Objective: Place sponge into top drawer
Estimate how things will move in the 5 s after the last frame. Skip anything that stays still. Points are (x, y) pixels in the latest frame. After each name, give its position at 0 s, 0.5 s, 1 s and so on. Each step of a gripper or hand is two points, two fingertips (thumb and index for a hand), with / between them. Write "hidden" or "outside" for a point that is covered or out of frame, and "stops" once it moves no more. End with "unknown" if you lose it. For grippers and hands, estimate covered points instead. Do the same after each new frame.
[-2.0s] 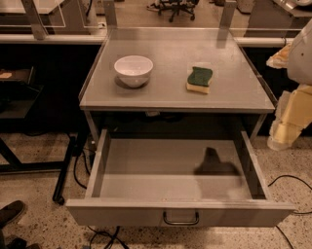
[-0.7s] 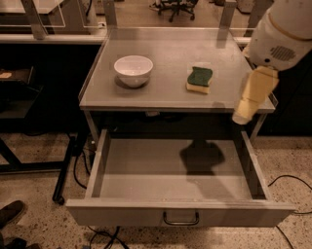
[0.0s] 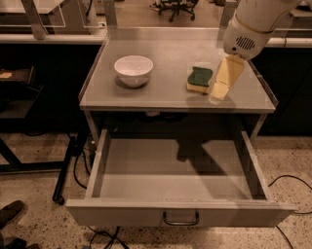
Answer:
green and yellow sponge: (199, 80) (199, 80) (199, 80) (199, 80) (199, 80) (199, 80) (199, 80) (199, 80) (199, 79) (201, 79) (207, 80)
robot gripper with yellow fingers: (214, 101)/(226, 49) (207, 98)/(220, 48) (194, 88)/(206, 49) (193, 86)/(205, 50) (189, 82)/(200, 52) (191, 86)/(201, 58) (194, 91)/(202, 66) (194, 92)/(202, 67) (195, 91)/(202, 69) (197, 90)/(203, 70) (203, 91)/(208, 71)
human hand: outside outside outside outside (4, 160)/(0, 168) (11, 164)/(4, 177) (11, 166)/(5, 180) outside outside outside outside

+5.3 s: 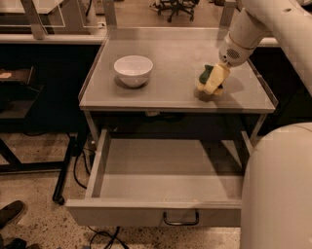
green and yellow sponge: (211, 80) (219, 92) (223, 100) (223, 107) (215, 121) (207, 134) (200, 144) (190, 163) (184, 170) (182, 172) (180, 174)
robot gripper with yellow fingers: (207, 92)/(212, 72) (216, 104)/(216, 81) (220, 114)/(218, 88) (219, 120)/(218, 94) (210, 133)/(210, 108) (202, 145)/(203, 122) (194, 155)/(196, 134) (183, 172)/(186, 154) (176, 178)/(181, 162) (172, 179)/(178, 164) (169, 180)/(176, 166)

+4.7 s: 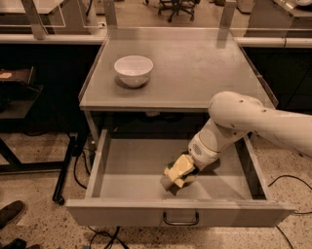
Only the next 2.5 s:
green and yellow sponge: (181, 173) (179, 175) (178, 178) (177, 179) (176, 180) (176, 181)
robot gripper with yellow fingers: (171, 179)/(177, 164) (168, 181)/(175, 167) (166, 183)/(174, 169) (164, 183)/(175, 167) (161, 184)/(176, 164) (160, 184)/(177, 163)

